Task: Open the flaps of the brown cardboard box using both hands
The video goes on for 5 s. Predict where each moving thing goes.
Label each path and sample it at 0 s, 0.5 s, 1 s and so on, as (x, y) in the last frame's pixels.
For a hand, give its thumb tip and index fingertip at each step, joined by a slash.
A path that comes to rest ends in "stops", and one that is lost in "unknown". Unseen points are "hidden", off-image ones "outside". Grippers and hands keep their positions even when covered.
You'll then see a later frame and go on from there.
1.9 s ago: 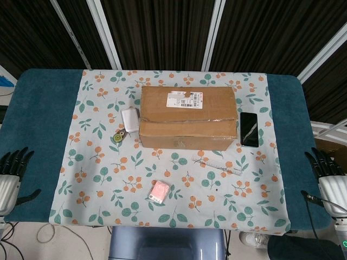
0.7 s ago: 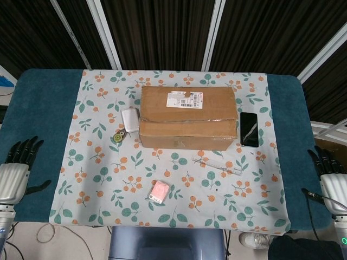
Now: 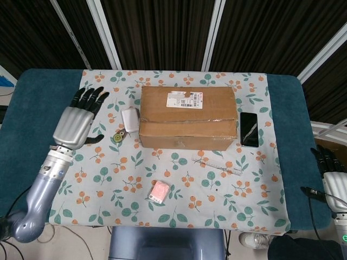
brown cardboard box: (188, 118) (188, 118) (188, 118) (188, 118) (188, 118) (188, 110) (189, 103) (189, 98) (188, 115) stops
left robot hand: (103, 136)/(108, 93) (127, 129)/(137, 89) (144, 125)/(156, 87) (152, 119)/(165, 83) (158, 100)/(171, 66) (164, 76)/(176, 43) (166, 64)/(177, 32) (165, 65)/(176, 33) (165, 64)/(178, 31) (166, 79)/(181, 49) (103, 108)/(106, 68)

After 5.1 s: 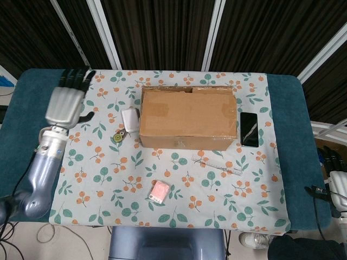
left robot hand: (93, 113)/(95, 71) (46, 156)/(34, 118) (40, 172)/(25, 136) (43, 173)/(29, 136) (42, 172)/(28, 136) (42, 171)/(28, 135) (42, 170)/(27, 134) stops
right robot hand: (305, 187)/(318, 148) (304, 184)/(314, 147) (294, 159)/(296, 129) (261, 113)/(246, 95) (227, 100)/(216, 81) (222, 98)/(215, 82) (224, 102)/(217, 88) (224, 104)/(218, 91) (223, 104)/(218, 94) (220, 103)/(216, 93) (218, 101)/(213, 91)

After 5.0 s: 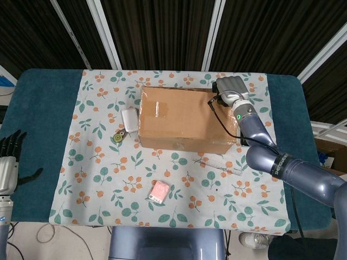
brown cardboard box: (188, 120) (188, 120) (188, 120) (186, 122) (184, 122) (183, 124) (184, 131) stops
left robot hand: (42, 168)/(27, 132) (43, 168)/(27, 132) (43, 169)/(27, 132) (43, 169)/(27, 132) (44, 169)/(28, 133) (44, 169)/(27, 133) (43, 169)/(27, 133) (45, 170)/(30, 133) (49, 171)/(37, 134) (70, 158)/(73, 124) (129, 134)/(149, 114)
right robot hand: (218, 101)/(213, 91) (210, 106)/(205, 93) (200, 112)/(194, 99) (195, 118)/(188, 105) (192, 122)/(185, 111) (190, 134)/(183, 123) (190, 147)/(182, 135) (237, 125)/(227, 103) (304, 168)/(312, 128) (312, 177)/(324, 138) (312, 176)/(326, 138)

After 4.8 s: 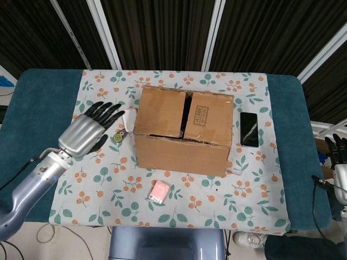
brown cardboard box: (184, 131) (184, 131) (184, 131) (184, 131) (184, 131) (184, 131) (184, 131) (183, 129) (182, 128) (179, 127) (176, 128)
left robot hand: (107, 135)/(124, 112) (162, 133)/(186, 117) (176, 135)/(197, 125) (182, 135)/(202, 128) (178, 135)/(196, 129) (178, 136)/(195, 131) (180, 137)/(196, 133) (174, 128)/(191, 122) (165, 120)/(183, 111) (140, 109)/(156, 98) (101, 106)/(116, 94)

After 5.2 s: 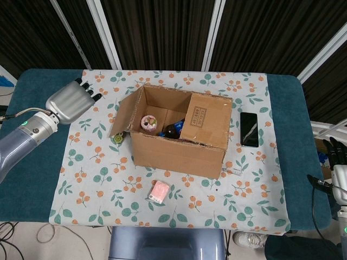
left robot hand: (85, 109)/(101, 96) (62, 136)/(70, 97) (36, 172)/(22, 135) (40, 172)/(23, 135) (41, 172)/(25, 134) (42, 171)/(25, 134) (42, 171)/(26, 133) (43, 171)/(27, 134) (43, 172)/(27, 134) stops
right robot hand: (307, 175)/(323, 140) (308, 175)/(322, 139) (297, 170)/(304, 133) (238, 147)/(229, 110) (191, 139)/(181, 117) (177, 135)/(165, 118) (182, 135)/(172, 120) (187, 130)/(177, 114) (192, 125)/(182, 108) (209, 117)/(200, 96) (226, 112)/(217, 89)

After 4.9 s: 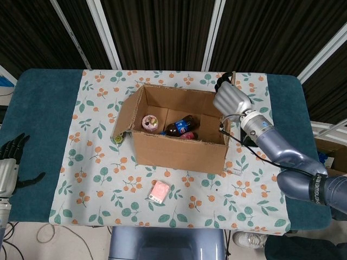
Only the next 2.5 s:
brown cardboard box: (179, 127) (184, 125) (185, 126) (189, 126) (189, 126) (187, 126)
right robot hand: (224, 112)/(216, 89) (232, 110)/(223, 88) (237, 113)/(228, 90) (255, 117)/(247, 93) (275, 124)/(268, 101) (288, 132)/(281, 111)

